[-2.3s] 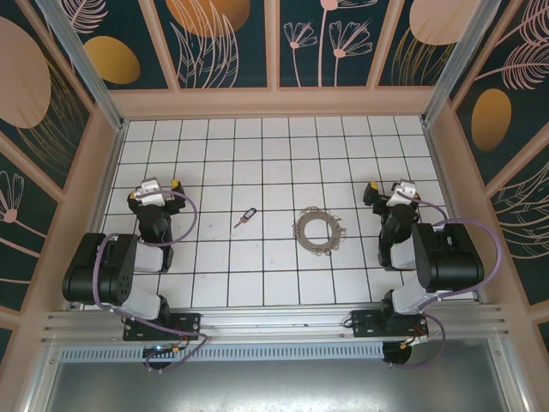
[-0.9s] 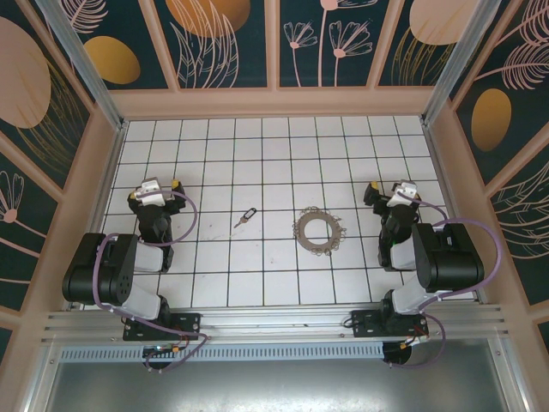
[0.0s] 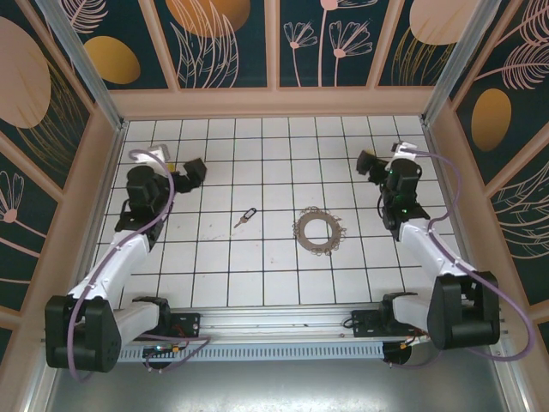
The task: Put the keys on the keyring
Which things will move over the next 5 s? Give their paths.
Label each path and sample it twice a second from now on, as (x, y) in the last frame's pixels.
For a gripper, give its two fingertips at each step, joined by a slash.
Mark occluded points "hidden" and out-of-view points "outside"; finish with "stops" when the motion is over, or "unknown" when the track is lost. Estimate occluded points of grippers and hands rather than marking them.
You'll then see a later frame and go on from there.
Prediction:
robot's left gripper: (174, 165)/(200, 159) (245, 205)/(267, 209) (291, 231)/(302, 235) (306, 241)/(314, 244) (308, 244)/(314, 246) (311, 249)/(316, 252) (312, 250)/(316, 252) (313, 253)/(317, 255) stops
robot's right gripper: (368, 153)/(398, 162) (344, 197)/(370, 205) (338, 206)/(362, 212) (344, 205)/(367, 212) (347, 204)/(369, 211) stops

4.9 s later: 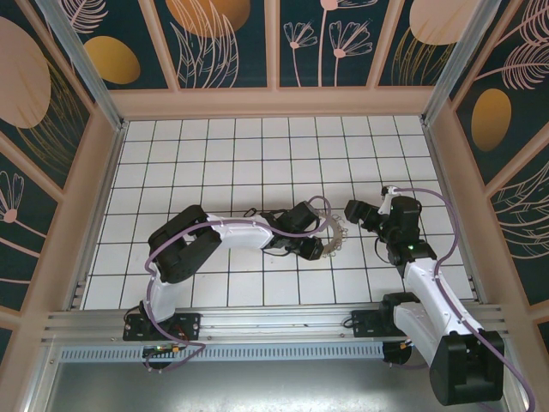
metal ring plate with keyrings: (320, 233) (319, 232) (306, 240) (298, 234) (295, 237) (293, 240) (291, 239) (295, 236) (297, 238) (299, 240) (301, 241)
robot's left gripper: (317, 252)/(320, 253) (318, 252)/(318, 252) (308, 226)/(308, 226) (295, 218)/(295, 218) (289, 216)/(289, 216) (293, 224)/(293, 224) (294, 223)/(294, 223) (297, 222)/(297, 222) (298, 221)/(298, 221) (299, 221)/(299, 221) (297, 226)/(297, 226)
robot's right gripper: (350, 204)/(372, 211) (350, 204)/(372, 211) (350, 201)/(368, 205) (323, 207)/(332, 199) (306, 224)/(310, 213) (296, 232)/(298, 220) (293, 231)/(295, 222) (294, 228)/(297, 219) (295, 226)/(297, 219) (298, 227)/(301, 217) (302, 224)/(305, 214)

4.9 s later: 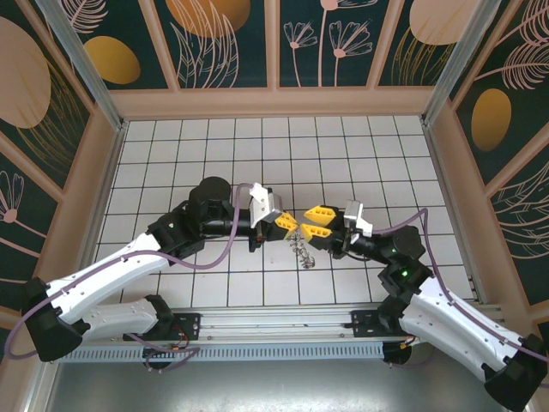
robot's right gripper: (302, 225)/(305, 214) (300, 225)/(303, 215) (300, 227)/(302, 218) (298, 226)/(300, 218) (295, 228)/(297, 221) (293, 227)/(293, 227) (294, 223)/(294, 223) (294, 224)/(294, 224) (306, 222)/(311, 209) (300, 228)/(304, 218) (294, 234)/(297, 222)

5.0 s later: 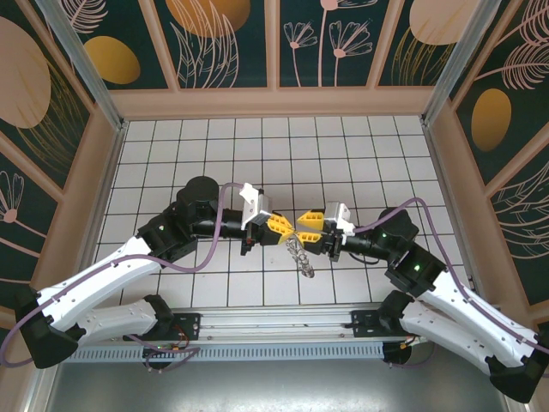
metal ring plate with keyrings: (299, 246) (298, 249) (298, 245) (297, 244) (299, 237) (299, 236) (296, 226) (297, 224) (298, 219) (297, 214) (297, 212)
robot's left gripper: (293, 230)/(293, 230) (293, 230)/(293, 230) (294, 226)/(294, 226) (294, 222)/(294, 222) (294, 215)/(294, 215) (295, 216)/(295, 216) (294, 214)/(294, 214) (294, 214)/(294, 214) (293, 212)/(293, 212) (294, 204)/(294, 204) (297, 204)/(297, 204)
robot's right gripper: (294, 234)/(297, 223) (293, 235)/(296, 223) (294, 232)/(299, 219) (294, 229)/(299, 217) (294, 221)/(301, 210) (304, 221)/(314, 206) (303, 231)/(312, 211) (299, 230)/(310, 216) (302, 224)/(302, 224) (301, 217)/(301, 217) (300, 217)/(301, 216)

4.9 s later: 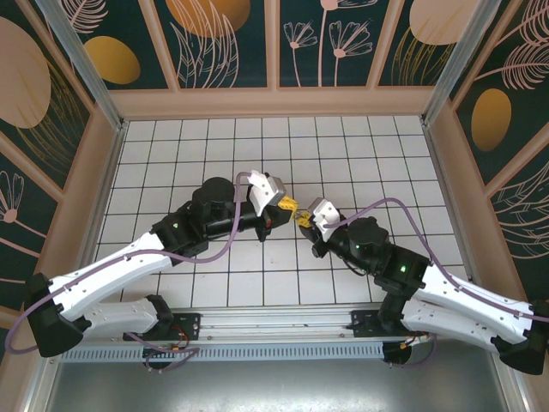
metal ring plate with keyrings: (297, 213) (297, 209) (294, 204) (294, 204) (295, 203) (297, 198) stops
robot's left gripper: (297, 206)/(297, 206) (289, 199)/(296, 211) (282, 207)/(289, 221) (291, 207)/(296, 217) (291, 201)/(296, 210) (293, 193)/(299, 202) (297, 196)/(298, 197) (293, 192)/(297, 197) (278, 179)/(283, 184) (279, 186)/(287, 195) (288, 195)/(295, 205)
robot's right gripper: (299, 217)/(300, 217) (303, 213)/(304, 213) (301, 212)/(302, 212) (301, 213)/(301, 212) (302, 212)/(302, 212) (303, 208)/(303, 208) stops

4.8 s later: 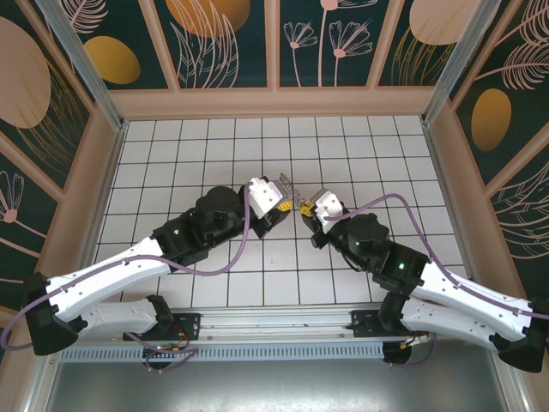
metal ring plate with keyrings: (296, 197) (297, 196) (298, 196) (298, 195) (298, 194) (296, 194) (292, 204) (290, 221) (287, 233) (288, 237) (291, 240)
robot's left gripper: (283, 191)/(290, 201) (294, 196)/(300, 205) (295, 192)/(299, 199) (296, 193)/(296, 193) (297, 190)/(297, 190) (297, 193)/(297, 193) (296, 192)/(296, 192) (287, 199)/(287, 199) (291, 219)/(291, 219) (291, 226)/(291, 226) (291, 226)/(291, 226)
robot's right gripper: (303, 205)/(304, 205) (304, 204)/(305, 204) (304, 204)/(305, 204) (306, 203)/(306, 203) (306, 203)/(306, 202) (304, 206)/(304, 206) (296, 217)/(302, 210) (310, 225)/(314, 218) (300, 212)/(303, 207) (294, 224)/(298, 215) (294, 226)/(298, 217)

